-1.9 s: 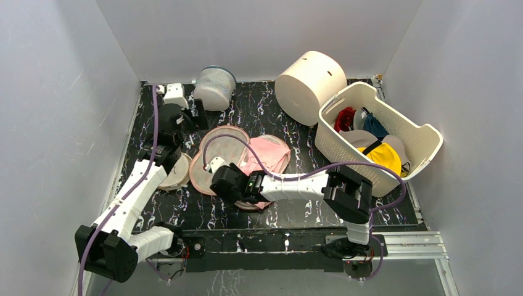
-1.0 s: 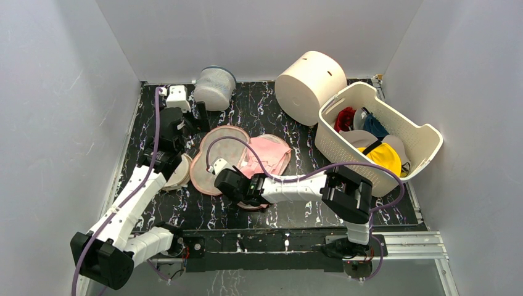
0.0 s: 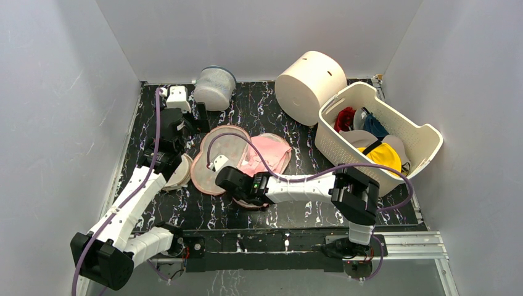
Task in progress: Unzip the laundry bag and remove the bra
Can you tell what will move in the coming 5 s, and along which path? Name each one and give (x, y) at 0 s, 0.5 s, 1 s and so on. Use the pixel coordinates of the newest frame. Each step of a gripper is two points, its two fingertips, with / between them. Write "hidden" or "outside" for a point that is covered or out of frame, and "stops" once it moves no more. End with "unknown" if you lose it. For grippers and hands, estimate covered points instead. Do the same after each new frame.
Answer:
pink bra: (264, 168) (264, 168) (264, 168) (264, 168) (264, 168) (264, 168) (262, 166) (255, 163) (260, 141) (295, 105) (359, 93)
robot's right gripper: (235, 187)/(235, 187) (232, 191)/(233, 191) (231, 195)/(237, 187) (233, 193)/(238, 187) (233, 194)/(239, 187) (236, 189)/(236, 189) (234, 182)/(234, 182) (240, 157)/(240, 157) (263, 121)/(263, 121) (312, 79)/(312, 79) (403, 88)/(403, 88)

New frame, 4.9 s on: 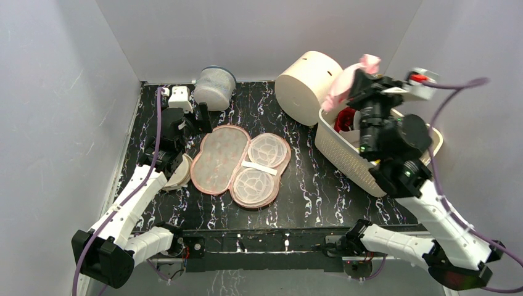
pink bra: (350, 83) (387, 123) (393, 143) (392, 142) (389, 140) (380, 138) (371, 137) (375, 138) stops
robot's left gripper: (182, 115)/(207, 114) (184, 116)/(210, 116) (185, 116)/(210, 116) (185, 116)/(211, 116) (187, 117)/(212, 116) (187, 117)/(213, 117) (188, 117)/(213, 117) (191, 118)/(216, 118) (199, 123)/(223, 125) (205, 128)/(228, 130) (202, 149)/(223, 152)
robot's right gripper: (360, 70)/(360, 70) (404, 107)/(404, 107) (391, 122)/(391, 122) (375, 114)/(375, 114) (365, 110)/(365, 110) (360, 108)/(361, 109) (355, 94)/(369, 103) (321, 98)/(342, 100) (278, 132)/(296, 123) (283, 158)/(302, 150) (288, 156)/(306, 147)

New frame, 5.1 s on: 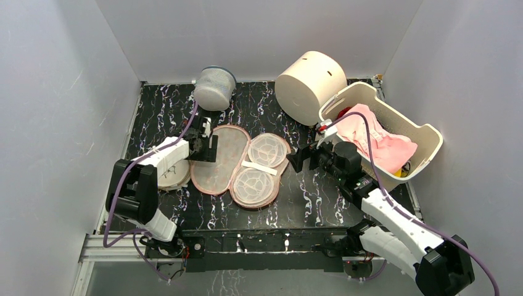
peach clamshell mesh laundry bag: (240, 167) (240, 167) (240, 167) (240, 167) (241, 166) (244, 164) (248, 164) (251, 164) stops
robot's left gripper: (195, 158)/(212, 160) (199, 159)/(213, 161) (197, 149)/(214, 151) (197, 156)/(212, 158) (205, 155)/(206, 156) (208, 143)/(208, 143) (232, 137)/(232, 137) (256, 150)/(256, 150) (267, 173)/(267, 173) (269, 179)/(270, 179) (264, 172)/(278, 175)
robot's right gripper: (288, 155)/(306, 145) (287, 155)/(305, 144) (286, 155)/(304, 145) (286, 155)/(304, 145) (286, 156)/(304, 146) (286, 156)/(305, 146) (294, 149)/(314, 141) (304, 146)/(326, 140) stops

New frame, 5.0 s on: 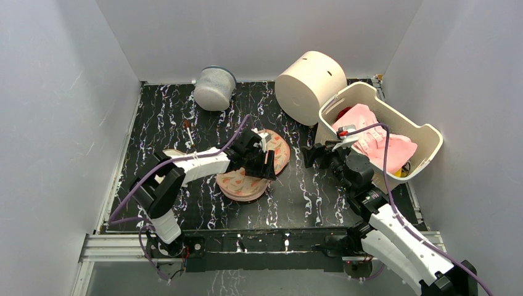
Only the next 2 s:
robot's left gripper: (265, 177)/(275, 179) (256, 159)/(273, 165) (193, 124)/(213, 122) (178, 83)/(205, 88) (146, 89)/(178, 95)
robot's right gripper: (303, 146)/(325, 141) (303, 146)/(325, 142) (301, 148)/(322, 143) (306, 112)/(330, 108) (322, 96)/(350, 93)

